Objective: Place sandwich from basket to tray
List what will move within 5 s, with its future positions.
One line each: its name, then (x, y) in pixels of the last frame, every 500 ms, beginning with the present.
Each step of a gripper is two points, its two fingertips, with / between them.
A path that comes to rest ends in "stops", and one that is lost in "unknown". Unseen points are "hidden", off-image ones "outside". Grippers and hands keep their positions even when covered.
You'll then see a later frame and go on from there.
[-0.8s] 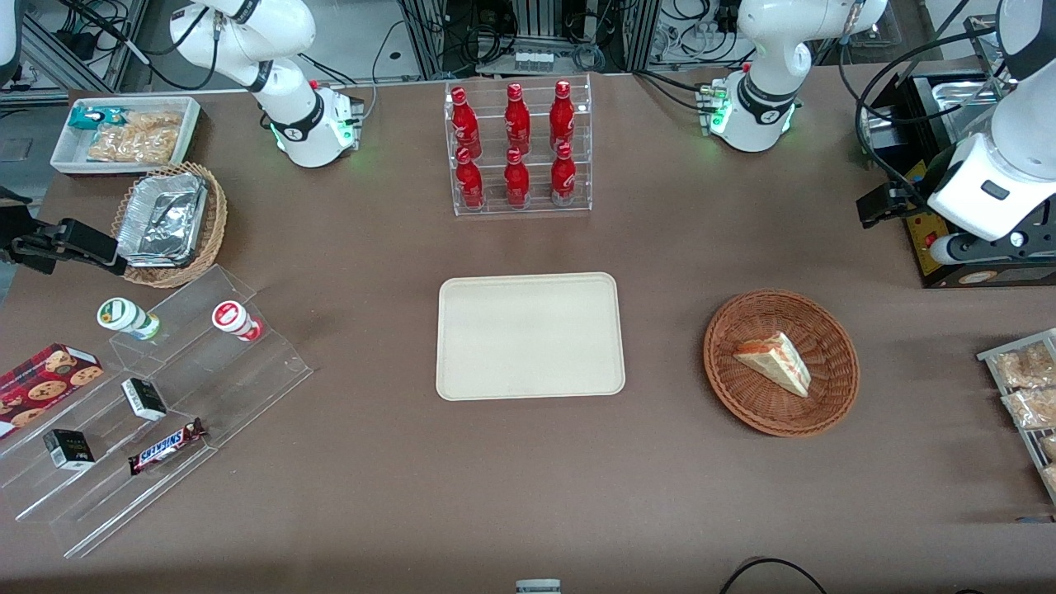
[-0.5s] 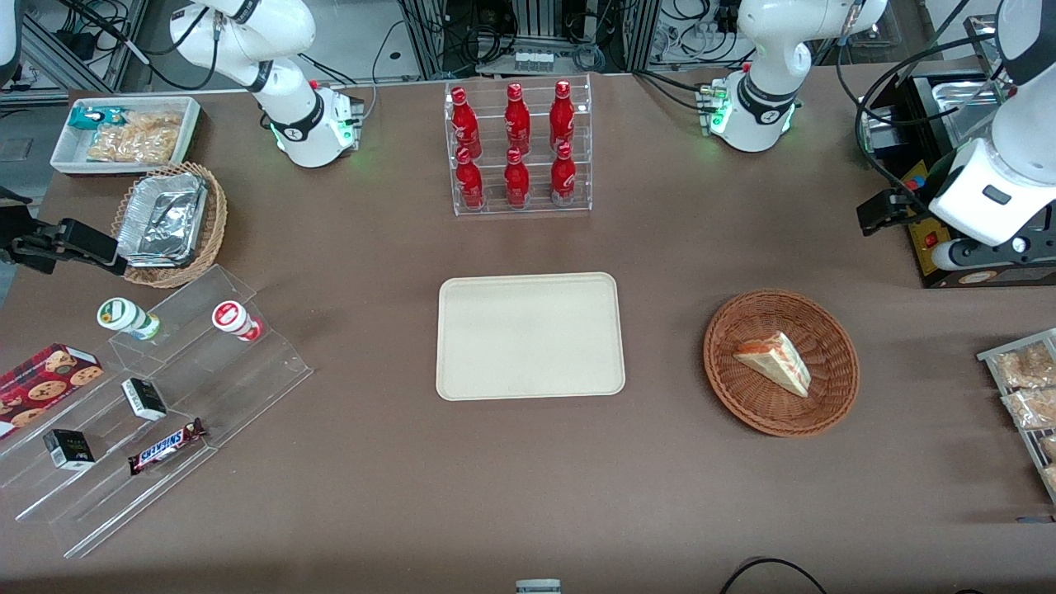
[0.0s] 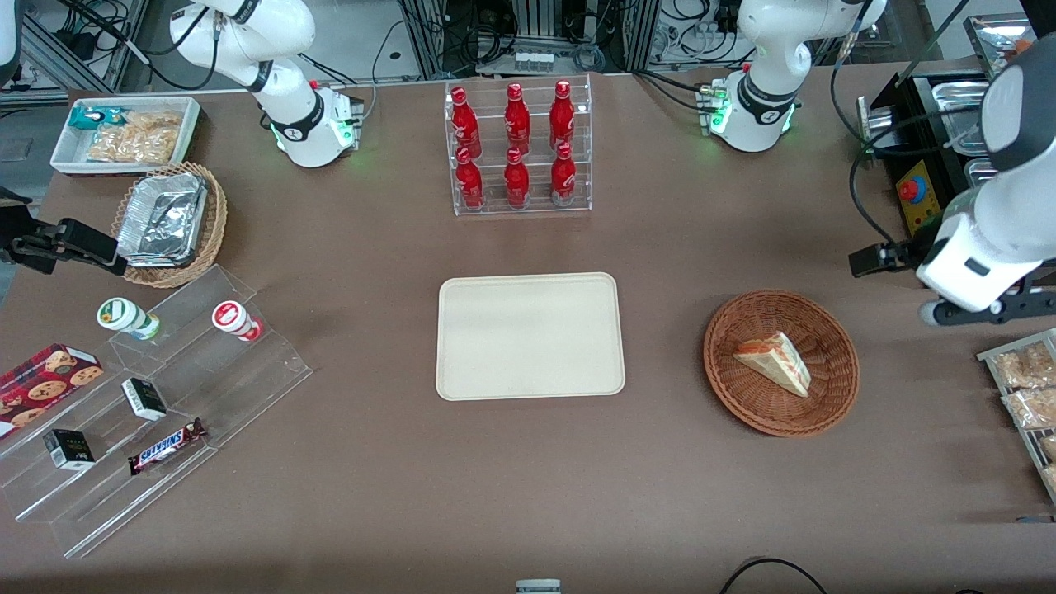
triangular sandwich: (777, 361) (777, 361) (777, 361) (777, 362) (777, 363) (765, 364) (732, 368) (699, 372) (620, 356) (543, 337) (546, 338)
gripper: (858, 270)/(924, 261) (818, 321)/(874, 312) (766, 353)/(809, 328) (754, 354)/(785, 320) (762, 360)/(785, 324) (760, 364)/(772, 337) (769, 365)/(773, 357) (706, 360)/(712, 356) (580, 324)/(587, 322) (535, 314)/(542, 312) (540, 316)/(547, 315)

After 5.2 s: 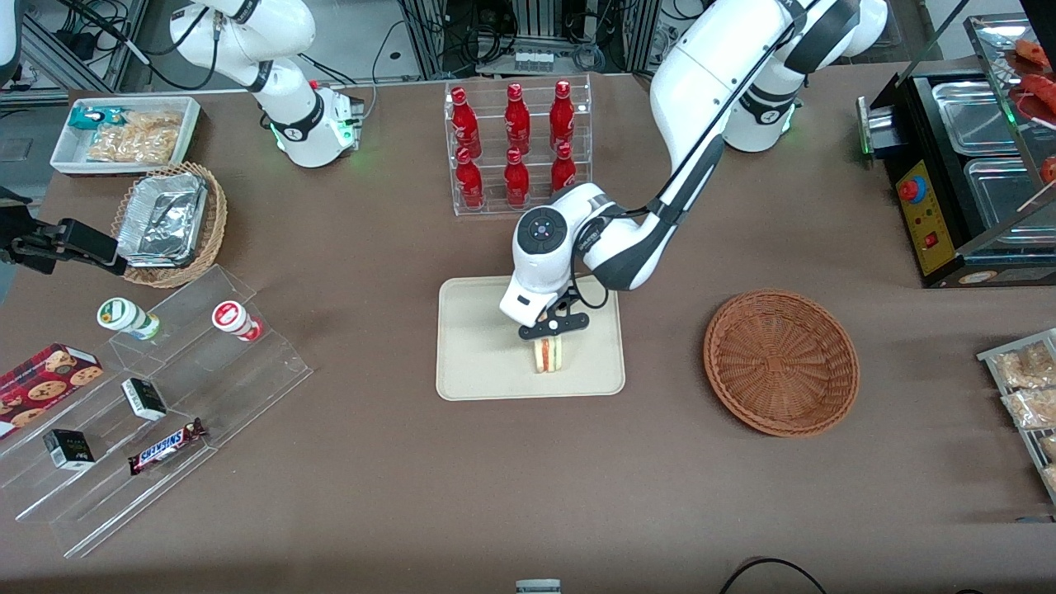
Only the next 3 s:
gripper: (540, 317)/(548, 315) (523, 322)/(557, 315) (544, 336)/(592, 319) (726, 331)/(780, 306) (884, 294)/(947, 274) (911, 250)/(980, 238) (856, 235)/(923, 230)

